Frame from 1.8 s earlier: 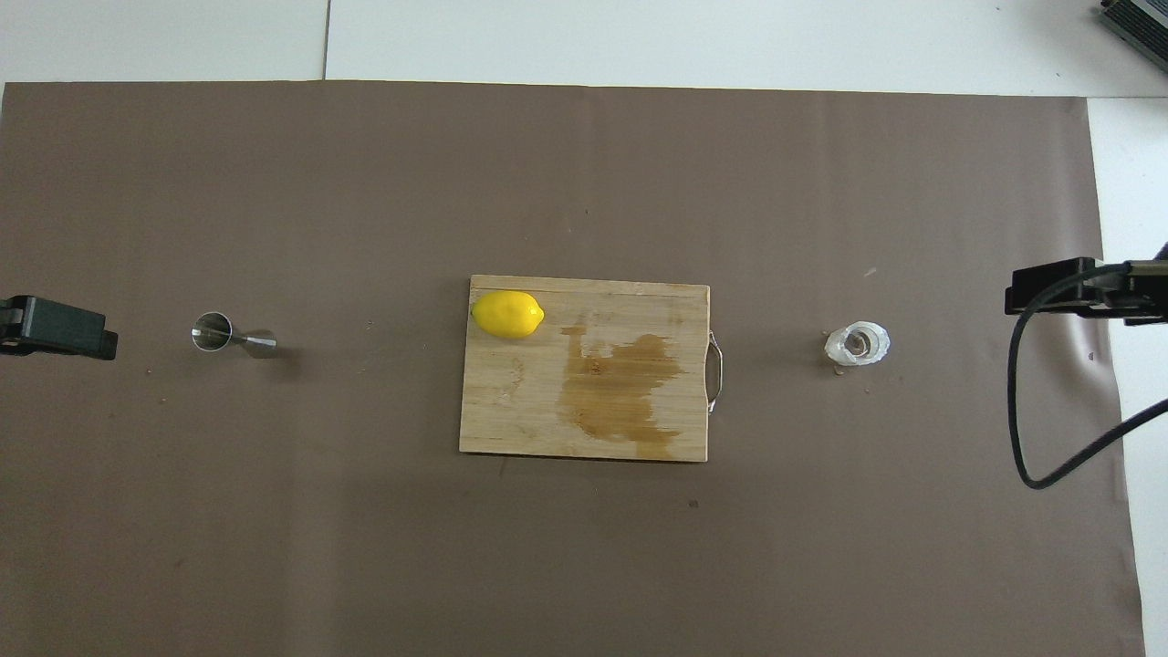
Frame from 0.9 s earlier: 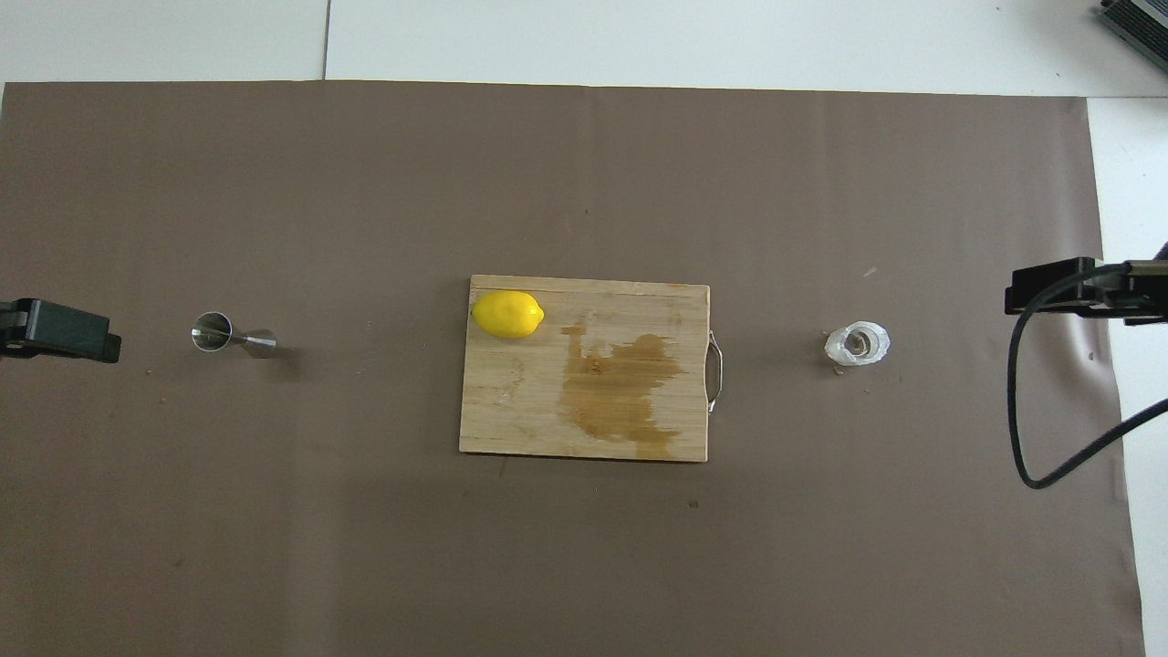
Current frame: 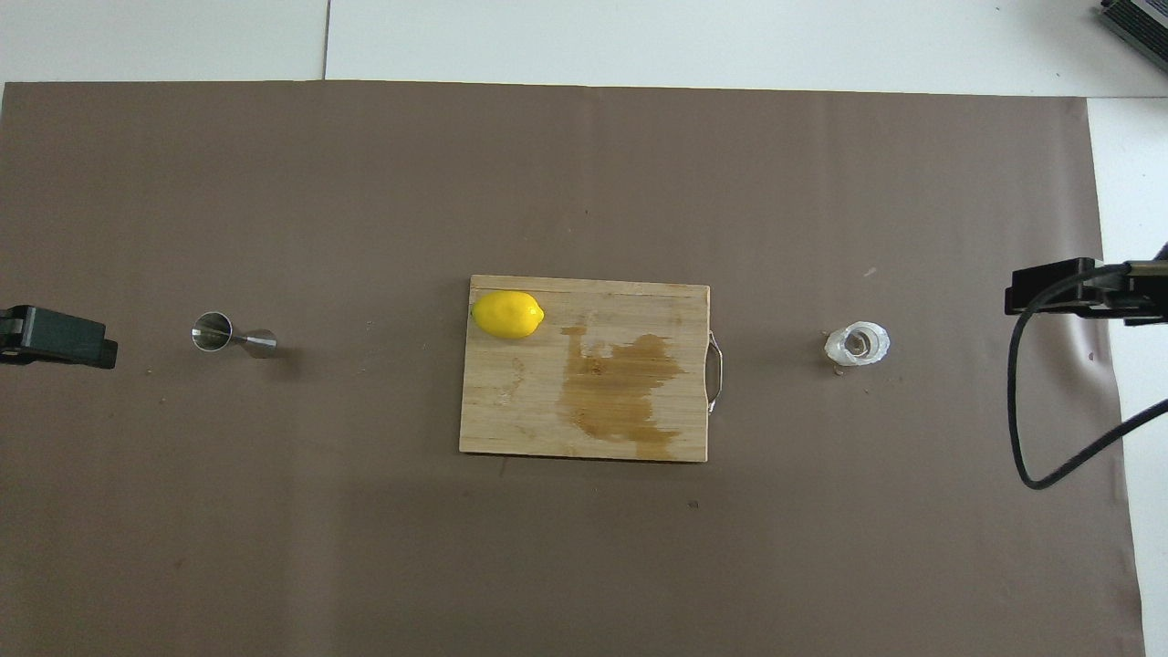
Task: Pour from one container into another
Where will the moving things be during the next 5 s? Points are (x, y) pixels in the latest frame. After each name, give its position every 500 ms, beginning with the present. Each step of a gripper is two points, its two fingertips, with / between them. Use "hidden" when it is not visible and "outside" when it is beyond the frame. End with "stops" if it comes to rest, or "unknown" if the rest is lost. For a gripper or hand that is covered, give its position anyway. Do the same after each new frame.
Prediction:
robot's left gripper: (100, 354)/outside (138, 368)/(53, 411) (222, 374)/(171, 459) (249, 348)/(217, 436) (212, 290)/(203, 375) (222, 283)/(213, 361) (206, 282)/(195, 355) (202, 282)/(191, 356) (220, 301)/(206, 372) stops

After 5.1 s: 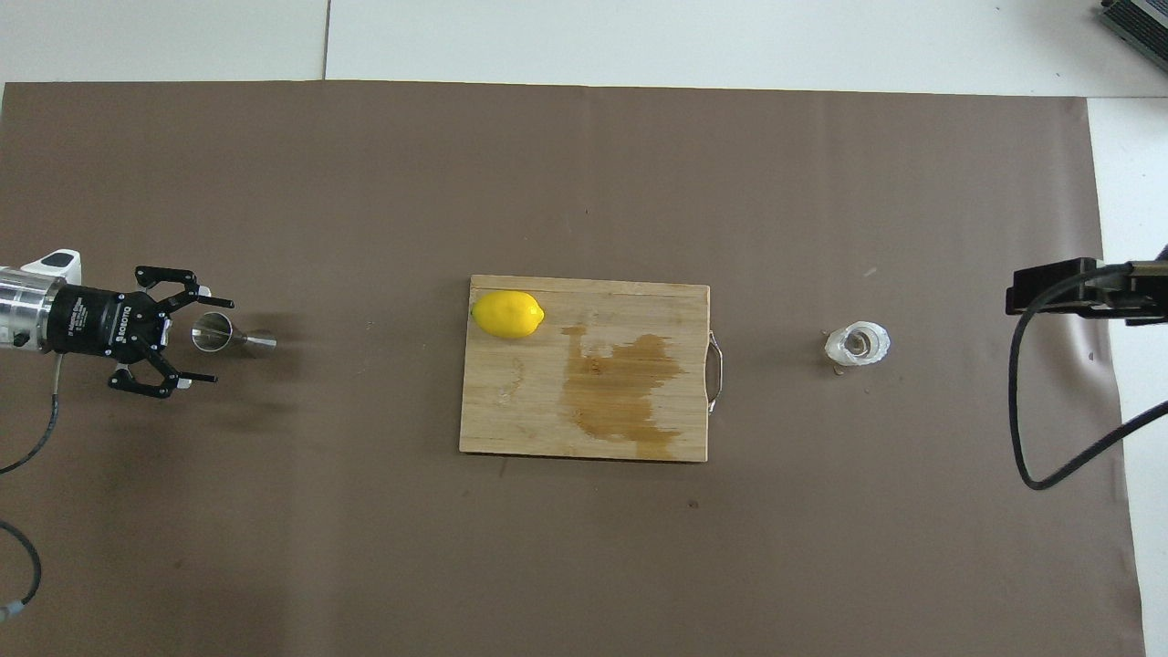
steel jigger: (230, 336) (230, 337) (230, 339) (233, 339) (260, 328) (322, 294) (406, 262) (500, 282) (596, 315) (620, 338) (615, 354)
robot's left gripper: (229, 306)/(214, 375) (230, 318)/(220, 366) (232, 324)/(224, 361) (233, 324)/(225, 361) (260, 315)/(251, 353) (323, 274)/(315, 313) (419, 230)/(416, 270) (530, 235)/(539, 273) (616, 286)/(631, 321) (625, 318)/(641, 353) (619, 329)/(634, 364)

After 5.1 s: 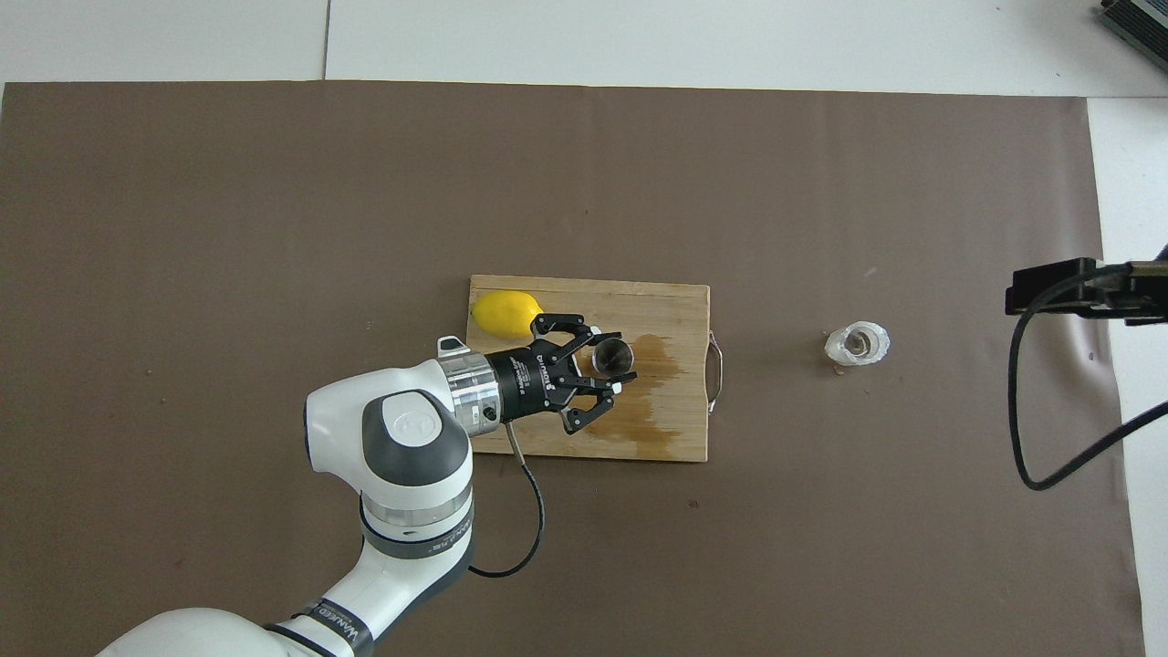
robot's left gripper: (618, 332)/(632, 367) (616, 333)/(630, 369) (606, 319)/(629, 385) (618, 284)/(639, 360) (583, 266)/(591, 352) (551, 271)/(529, 346) (511, 254)/(453, 307) (415, 250)/(330, 273) (246, 247)/(149, 267) (166, 261)/(66, 281) (140, 271)/(32, 292)
robot's right gripper: (1136, 309)/(1020, 300) (1123, 321)/(1009, 313) (1096, 321)/(988, 323) (1061, 286)/(967, 311) (1005, 283)/(949, 348) (962, 293)/(940, 371) (911, 276)/(915, 348) (875, 302)/(885, 367) (864, 313)/(873, 377) (852, 313)/(861, 375) (844, 319)/(849, 365)

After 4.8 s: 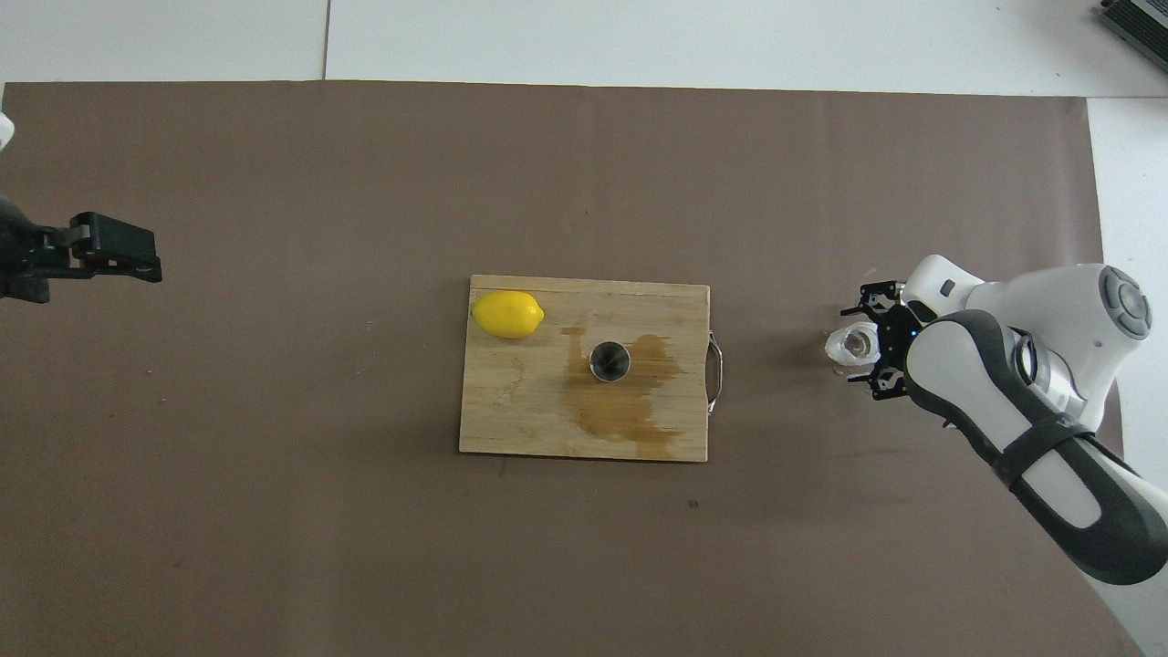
small clear glass: (856, 345) (854, 345) (827, 325) (815, 315) (770, 304) hidden hidden (703, 301) (659, 325) (648, 343) (646, 349)
robot's left gripper: (146, 269)/(40, 289) (141, 277)/(32, 297) (145, 282)/(36, 302) (146, 288)/(37, 307) (151, 291)/(42, 310) (128, 290)/(19, 312) (128, 290)/(19, 312) (134, 292)/(31, 317) stops
robot's right gripper: (849, 313)/(856, 374) (841, 318)/(845, 351) (812, 302)/(815, 337) (792, 288)/(795, 325) (757, 286)/(758, 325) (736, 278)/(739, 318) (707, 281)/(712, 321) (673, 289)/(679, 329) (639, 311)/(651, 349) (636, 328)/(651, 365) (643, 325)/(659, 362)

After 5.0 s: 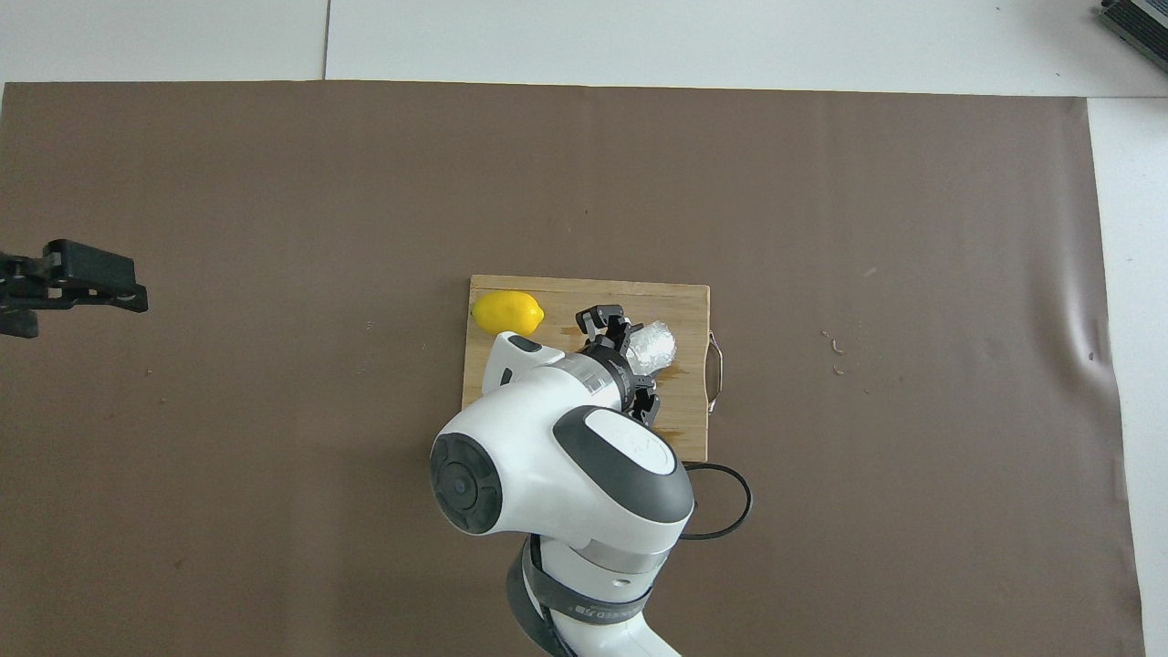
small clear glass: (646, 349) (653, 345) (669, 332) (670, 334) (673, 336) hidden hidden (805, 322) (813, 326) (842, 343) (850, 347)
robot's right gripper: (643, 325)/(658, 362) (645, 322)/(660, 359) (658, 311)/(667, 351) (658, 316)/(663, 357) (674, 312)/(676, 353) (720, 311)/(723, 350) (762, 303)/(766, 339) (800, 306)/(804, 341) (831, 323)/(836, 357) (837, 330)/(842, 364) (839, 307)/(847, 370)

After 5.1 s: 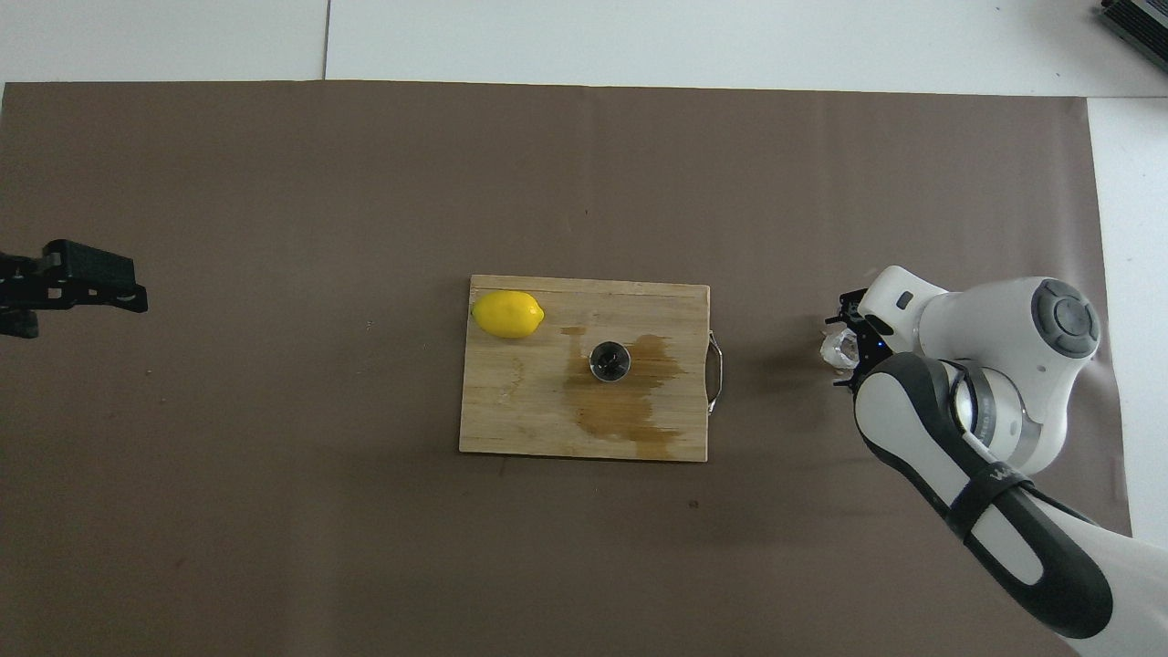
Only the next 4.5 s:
robot's right gripper: (840, 303)/(848, 368) (859, 267)/(857, 338) (906, 201)/(880, 275) (953, 205)/(892, 260) (993, 237)/(905, 236) (1012, 279)/(910, 265) (1061, 327)/(958, 312) (1071, 325)/(969, 314) (1070, 316)/(968, 306) (1069, 314)/(967, 304)

